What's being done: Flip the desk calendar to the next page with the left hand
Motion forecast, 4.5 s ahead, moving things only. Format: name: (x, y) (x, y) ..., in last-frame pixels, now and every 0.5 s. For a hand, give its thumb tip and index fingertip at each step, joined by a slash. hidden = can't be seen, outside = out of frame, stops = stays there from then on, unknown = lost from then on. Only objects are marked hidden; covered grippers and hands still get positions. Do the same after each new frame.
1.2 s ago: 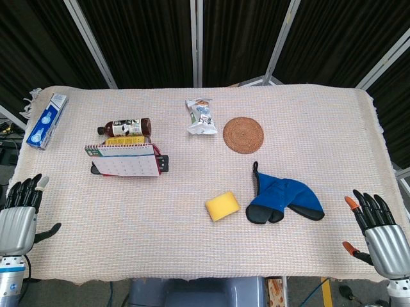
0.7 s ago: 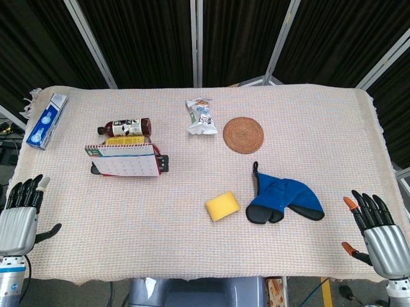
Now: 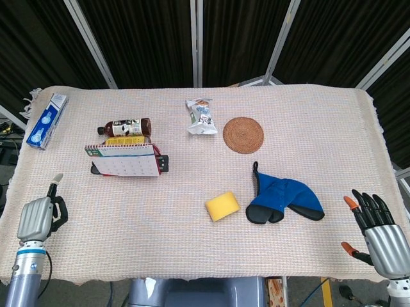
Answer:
spiral-bound desk calendar: (125, 160) (125, 160) (125, 160) (126, 159) (128, 161) (127, 154) (127, 147) (128, 148) (129, 154) (128, 155)
left robot hand: (57, 198)/(61, 175) (79, 195)/(84, 175) (90, 191)/(94, 173) (100, 186)/(104, 167) (113, 182)/(118, 163) (110, 172)/(110, 145) (108, 172)/(106, 133) (109, 178)/(109, 133) (107, 177)/(105, 132) (104, 171)/(98, 125)

